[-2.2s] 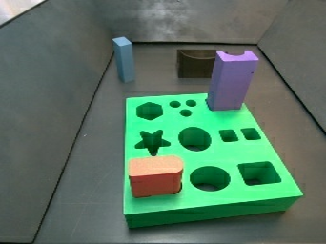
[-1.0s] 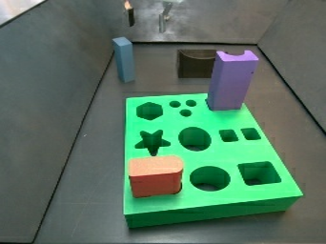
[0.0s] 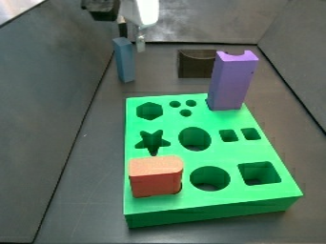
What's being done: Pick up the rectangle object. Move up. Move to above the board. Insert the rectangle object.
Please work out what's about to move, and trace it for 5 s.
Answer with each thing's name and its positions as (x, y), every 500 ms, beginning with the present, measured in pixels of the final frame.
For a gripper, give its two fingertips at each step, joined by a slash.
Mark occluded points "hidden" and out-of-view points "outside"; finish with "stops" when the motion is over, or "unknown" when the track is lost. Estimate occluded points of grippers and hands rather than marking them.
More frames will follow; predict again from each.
blue rectangular block: (124, 60) (123, 60) (122, 60) (123, 59) (123, 50) (116, 32) (109, 14) (101, 0) hidden hidden hidden
gripper: (141, 51)/(126, 40) (130, 63)/(120, 51) (126, 60)/(121, 55) (126, 60)/(122, 54) (127, 53)/(122, 47) (121, 34)/(116, 29) (111, 9)/(107, 4) outside outside outside outside

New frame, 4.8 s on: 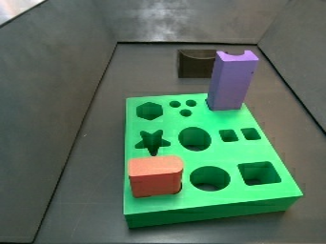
blue rectangular block: hidden hidden hidden hidden (184, 0) (210, 13) (239, 51) (266, 85) (283, 102) (285, 110) (287, 127)
gripper: outside outside outside outside outside (234, 0)/(193, 3) (257, 43)/(218, 48) (281, 84)/(244, 91) (301, 93)/(267, 101) (298, 105)/(266, 112) (300, 128)/(270, 135)

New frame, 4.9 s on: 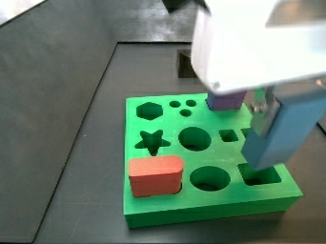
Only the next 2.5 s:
blue rectangular block: (287, 124) (290, 139) (289, 141) (284, 145) (278, 148) (272, 155)
gripper: (298, 123)/(268, 130) (301, 136)/(273, 143) (300, 139)/(272, 145) (293, 142)/(265, 148) (289, 146)/(260, 151) (288, 150)/(260, 155)

